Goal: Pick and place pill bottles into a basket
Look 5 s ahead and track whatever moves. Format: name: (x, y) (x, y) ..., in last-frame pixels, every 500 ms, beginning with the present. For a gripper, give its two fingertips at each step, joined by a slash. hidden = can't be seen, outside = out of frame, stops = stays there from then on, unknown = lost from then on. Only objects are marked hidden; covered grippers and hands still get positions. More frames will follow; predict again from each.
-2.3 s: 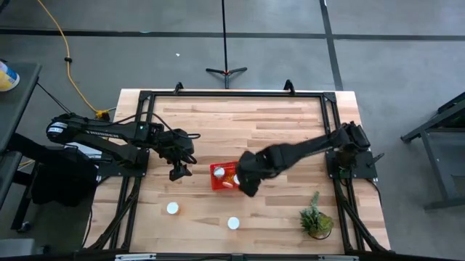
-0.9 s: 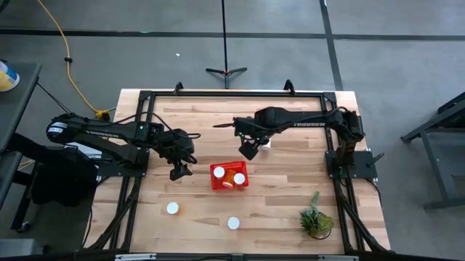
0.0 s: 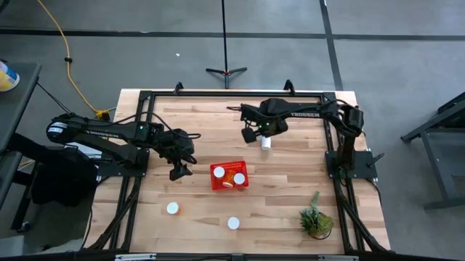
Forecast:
white pill bottle: (266, 142) (266, 142) (266, 142) (266, 142) (266, 142) (266, 142) (266, 142) (265, 142) (260, 142) (248, 142) (236, 142)
robot's left gripper: (191, 162)/(192, 175) (191, 162)/(191, 175) (191, 162)/(191, 175) (191, 162)/(191, 175) (191, 162)/(191, 175) (191, 162)/(191, 175) (191, 162)/(191, 175) (191, 162)/(191, 175) (191, 162)/(192, 175) (194, 162)/(195, 175) (194, 146)/(195, 158)
robot's right gripper: (254, 140)/(269, 135) (255, 136)/(270, 134) (257, 137)/(273, 135) (258, 138)/(273, 136) (259, 142)/(274, 141) (258, 140)/(273, 138) (258, 137)/(270, 136) (260, 137)/(267, 136) (258, 140)/(264, 138) (241, 137)/(246, 134) (229, 137)/(234, 134)

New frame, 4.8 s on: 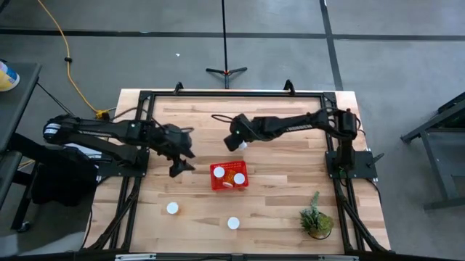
white pill bottle: (240, 141) (230, 142) (226, 152) (227, 164) (232, 165) (233, 169) (233, 173) stops
red plastic basket: (229, 175) (229, 175) (229, 175) (229, 175) (231, 175) (236, 178) stops
white-capped pill bottle: (219, 173) (219, 173) (219, 173) (219, 173) (220, 172) (224, 175) (226, 178) (226, 181) stops
white-capped pill bottle: (239, 178) (239, 178) (239, 178) (239, 178) (244, 181) (248, 183) stops
amber pill bottle: (229, 179) (229, 179) (229, 179) (229, 179) (232, 179) (236, 182) stops
robot's left gripper: (194, 155)/(195, 169) (192, 139)/(194, 151) (194, 138)/(196, 150) (194, 139)/(195, 151) (194, 141)/(194, 153) (194, 142)/(194, 154) (194, 141)/(194, 153) (194, 140)/(194, 153) (193, 141)/(193, 153) stops
robot's right gripper: (233, 136)/(238, 133) (224, 140)/(228, 136) (219, 152)/(223, 148) (221, 163)/(226, 159) (227, 161)/(232, 157) (228, 164)/(233, 159) (227, 171)/(234, 165) (225, 168)/(233, 160) (227, 178)/(233, 170) (236, 186)/(244, 177) (240, 213)/(247, 203)

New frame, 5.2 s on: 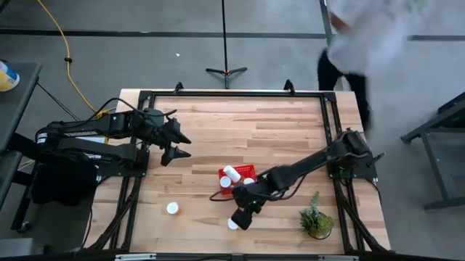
robot's right gripper: (238, 223)/(245, 214) (233, 228)/(240, 220) (231, 233)/(235, 223) (245, 231)/(244, 220) (242, 224)/(240, 213) (238, 222)/(235, 208) (241, 228)/(236, 212) (235, 228)/(230, 211) (237, 223)/(231, 205) (239, 230)/(234, 212) (236, 234)/(231, 216)

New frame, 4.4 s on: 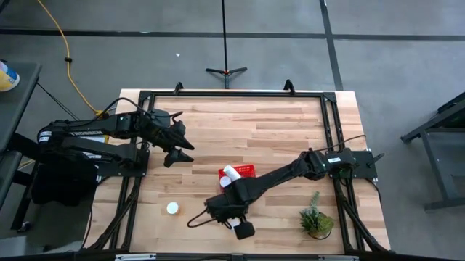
robot's right gripper: (240, 229)/(235, 211) (235, 233)/(230, 215) (234, 236)/(230, 218) (234, 235)/(230, 218) (233, 234)/(231, 220) (233, 230)/(232, 221) (236, 226)/(235, 217) (233, 210)/(232, 200) (229, 192)/(229, 183) (227, 187)/(227, 177) (225, 194)/(225, 184)

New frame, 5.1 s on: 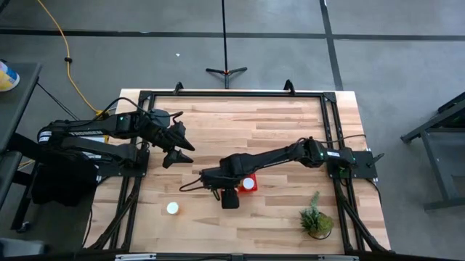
robot's right gripper: (226, 194)/(226, 184) (225, 193)/(225, 183) (227, 197)/(227, 187) (227, 198)/(227, 186) (230, 197)/(230, 183) (233, 194)/(234, 180) (237, 193)/(237, 179) (227, 193)/(227, 180) (213, 197)/(213, 184) (218, 188)/(219, 174) (232, 170)/(232, 156)

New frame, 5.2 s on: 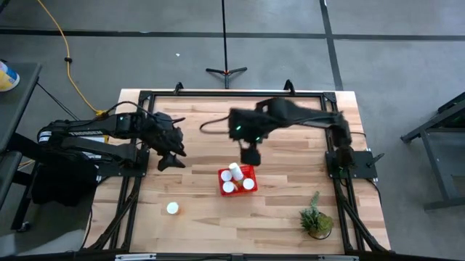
robot's left gripper: (186, 155)/(185, 167) (162, 171)/(162, 183) (161, 188)/(159, 203) (168, 196)/(167, 212) (170, 196)/(169, 213) (175, 199)/(172, 216) (172, 200)/(170, 217) (173, 198)/(172, 216) (178, 198)/(177, 218) (179, 198)/(178, 218) (177, 202)/(176, 219)
robot's right gripper: (241, 156)/(242, 141) (252, 141)/(254, 125) (261, 129)/(264, 113) stops

